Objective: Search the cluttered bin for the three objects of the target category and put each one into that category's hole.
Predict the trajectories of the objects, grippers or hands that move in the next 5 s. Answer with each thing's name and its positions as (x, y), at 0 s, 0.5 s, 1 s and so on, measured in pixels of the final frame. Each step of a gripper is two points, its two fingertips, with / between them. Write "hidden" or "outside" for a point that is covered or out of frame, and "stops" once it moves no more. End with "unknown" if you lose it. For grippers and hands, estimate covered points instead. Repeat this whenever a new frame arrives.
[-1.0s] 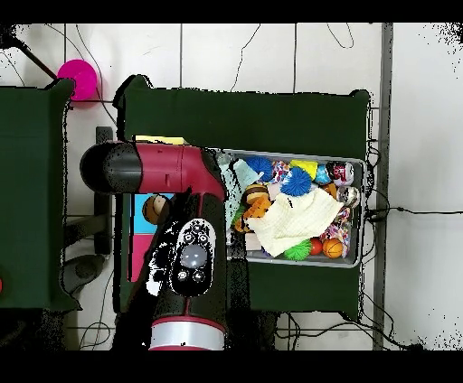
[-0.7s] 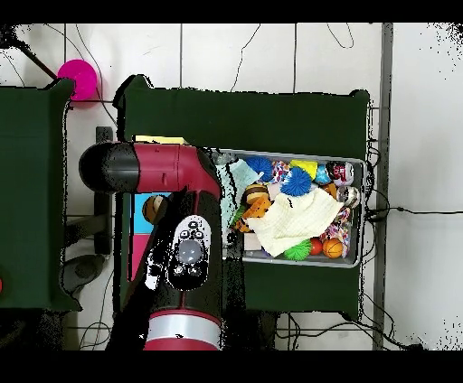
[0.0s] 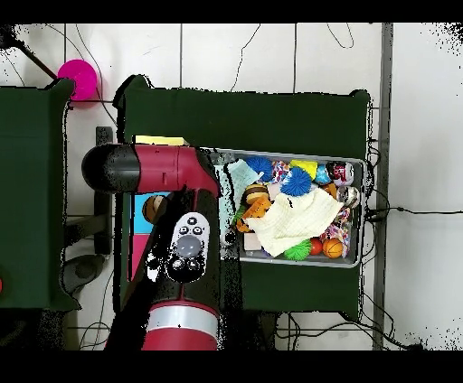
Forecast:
gripper: (163, 157)/(163, 157) (164, 154)/(164, 154) (164, 153)/(164, 153) (165, 153)/(165, 153) (164, 154)/(164, 154) (169, 164)/(169, 164) (171, 163)/(171, 163) (171, 164)/(171, 164) (162, 166)/(162, 166) (155, 169)/(155, 169) (160, 177)/(160, 177)

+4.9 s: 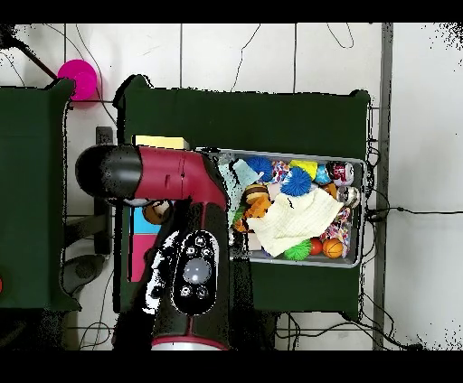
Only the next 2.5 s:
gripper: (158, 177)/(158, 177) (167, 172)/(167, 172) (180, 160)/(180, 160) (218, 156)/(218, 156) (246, 157)/(246, 157) (248, 156)/(248, 156)

